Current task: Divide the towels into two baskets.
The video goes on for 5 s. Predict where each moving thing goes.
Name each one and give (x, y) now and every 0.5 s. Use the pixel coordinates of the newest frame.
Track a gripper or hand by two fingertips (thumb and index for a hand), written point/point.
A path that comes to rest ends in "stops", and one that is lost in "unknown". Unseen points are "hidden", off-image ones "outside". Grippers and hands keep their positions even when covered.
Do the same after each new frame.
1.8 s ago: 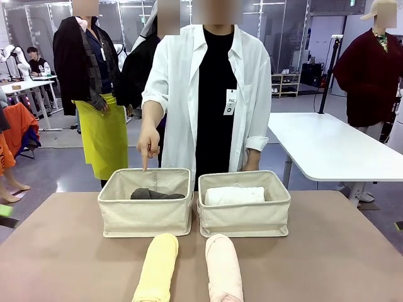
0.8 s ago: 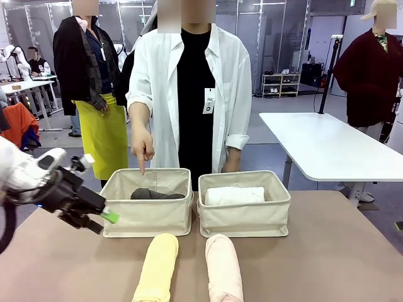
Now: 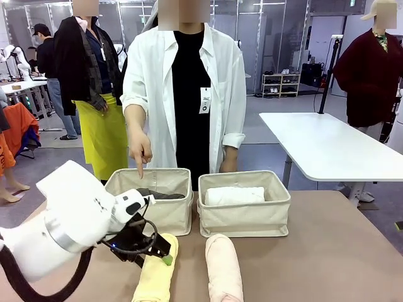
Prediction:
rolled yellow towel: (157, 270) (161, 272) (161, 272) (157, 255) (110, 240) (88, 237) (98, 224) (133, 180) (145, 176) (146, 184) hidden
robot's left gripper: (172, 260)/(147, 263) (177, 271)/(153, 274) (173, 273)/(164, 274) (171, 254)/(161, 253) (123, 245)/(120, 235) (97, 248)/(102, 234) (105, 236)/(110, 222) (137, 188)/(141, 179) (148, 182)/(151, 175) (147, 190)/(152, 180) (145, 187)/(150, 172)

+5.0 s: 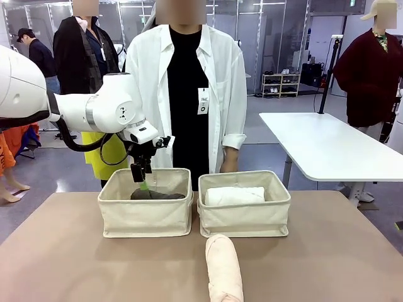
hand on the left: outside outside outside outside (149, 175)/(144, 185) (148, 175)/(143, 185) (147, 175)/(142, 185) (145, 175)/(140, 185) (153, 173)/(148, 183) (167, 171)/(162, 181) (170, 170)/(164, 181)
hand on the right: (221, 175)/(226, 184) (221, 174)/(226, 183) (222, 173)/(227, 182) (220, 173)/(225, 183) (217, 174)/(222, 184) (216, 174)/(221, 184) (215, 174)/(220, 184) (214, 174)/(219, 184) (223, 157)/(224, 166) (237, 163)/(245, 176) (237, 166)/(246, 181)
robot's left gripper: (145, 187)/(150, 172) (147, 189)/(153, 174) (147, 189)/(153, 174) (130, 163)/(134, 153) (69, 168)/(78, 168) (12, 185)/(23, 197) outside/(6, 214) stops
robot's right gripper: (397, 226)/outside (397, 226)/outside (397, 226)/outside (397, 226)/outside (398, 226)/outside (398, 226)/outside (397, 226)/outside (397, 226)/outside (397, 226)/outside (397, 226)/outside (375, 216)/(380, 201)

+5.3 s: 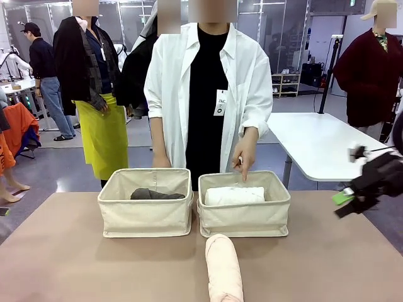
rolled pale pink towel: (224, 272) (224, 272) (224, 272) (224, 272) (224, 272) (222, 273) (220, 274) (225, 269) (250, 244) (291, 227) (308, 222)
hand on the left: (170, 169)/(164, 181) (154, 171)/(149, 181) (150, 171)/(145, 181) (148, 171)/(144, 181) (149, 171)/(145, 181) (151, 171)/(146, 181) (153, 171)/(148, 182) stops
hand on the right: (234, 166)/(244, 181) (230, 164)/(241, 179) (226, 164)/(237, 179) (224, 164)/(236, 180) (226, 164)/(237, 180) (229, 164)/(240, 180) (232, 164)/(242, 180) (234, 164)/(244, 180) outside outside (233, 165)/(244, 180)
robot's right gripper: (337, 216)/(334, 202) (290, 221)/(275, 211) (261, 234)/(238, 227) (246, 246)/(221, 241) (237, 255)/(212, 251) (231, 266)/(208, 264) (221, 271)/(204, 270) (219, 269)/(208, 268) (234, 235)/(226, 239) (273, 228)/(278, 236) (286, 225)/(295, 234)

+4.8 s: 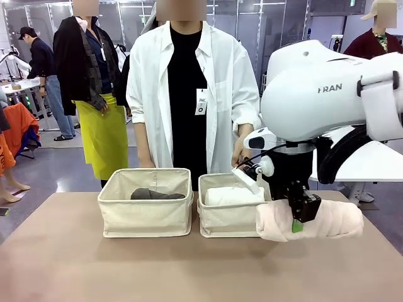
rolled pale pink towel: (309, 220) (305, 225) (284, 198) (260, 181) (242, 184) (236, 197) (235, 208) stops
hand on the right: (234, 165)/(244, 180) (232, 165)/(242, 181) (231, 165)/(242, 180) (230, 164)/(241, 179) (230, 167)/(238, 180) (229, 173)/(234, 183) (228, 175)/(233, 184) (227, 175)/(232, 184) stops
robot's right gripper: (285, 223)/(295, 232) (284, 228)/(293, 237) (270, 207)/(277, 214) (244, 180)/(249, 186) (226, 182)/(232, 190) (225, 183)/(233, 194) (230, 179)/(239, 192) (227, 181)/(235, 194) (226, 180)/(235, 193) (238, 168)/(245, 180) (294, 185)/(294, 191)

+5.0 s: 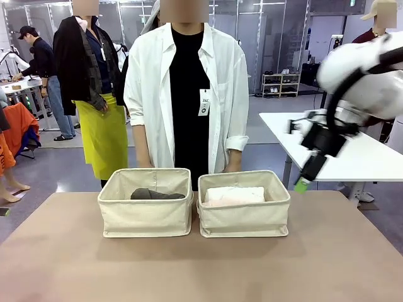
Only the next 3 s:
hand on the right: (225, 176)/(230, 185) (222, 176)/(227, 185) (222, 176)/(227, 185) (220, 176)/(225, 185) (218, 176)/(223, 185) stops
robot's right gripper: (294, 185)/(294, 191) (331, 205)/(331, 198) (397, 228)/outside (394, 233)/outside (402, 231)/outside stops

